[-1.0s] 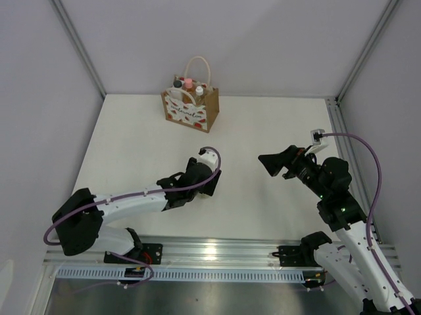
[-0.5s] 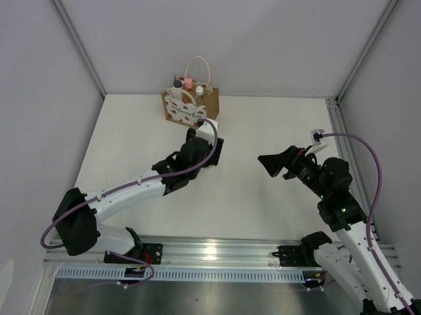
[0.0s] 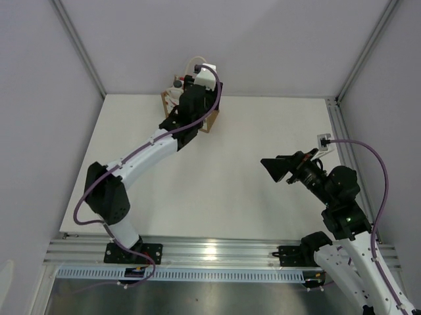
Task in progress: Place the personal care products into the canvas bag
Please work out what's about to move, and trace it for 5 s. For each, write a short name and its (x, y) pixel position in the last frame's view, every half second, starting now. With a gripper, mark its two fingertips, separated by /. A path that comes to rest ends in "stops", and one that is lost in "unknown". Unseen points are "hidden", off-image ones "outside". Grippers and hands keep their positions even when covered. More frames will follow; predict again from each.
robot's left gripper: (196, 86)/(214, 90) (197, 66)/(214, 69) (192, 67)/(208, 69) (187, 70)/(204, 72) (172, 77)/(189, 79) (177, 80)/(193, 81) (177, 89)/(192, 90) (178, 92)/(193, 92) (178, 84)/(196, 85) (167, 86)/(185, 83) (161, 123)/(177, 118)

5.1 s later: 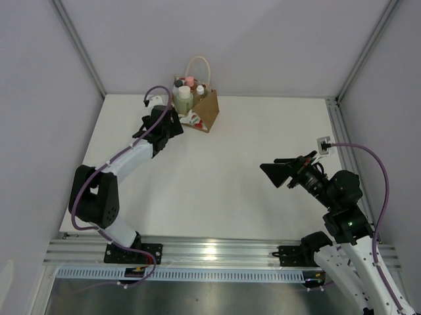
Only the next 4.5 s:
robot's left gripper: (160, 132)/(177, 126) (158, 125)/(173, 116) (161, 125)/(173, 114) (170, 110)/(170, 110) (171, 99)/(171, 99) (176, 88)/(176, 88) (178, 83)/(178, 83) (177, 79)/(183, 76) (161, 90)/(180, 80) (199, 135)/(220, 141)
robot's right gripper: (261, 164)/(275, 159) (261, 164)/(274, 160) (262, 164)/(275, 160) (262, 164)/(275, 160) (262, 164)/(275, 160) (262, 164)/(275, 159) (262, 164)/(275, 160) (261, 164)/(275, 159) (259, 163)/(273, 159) (253, 161)/(270, 162)

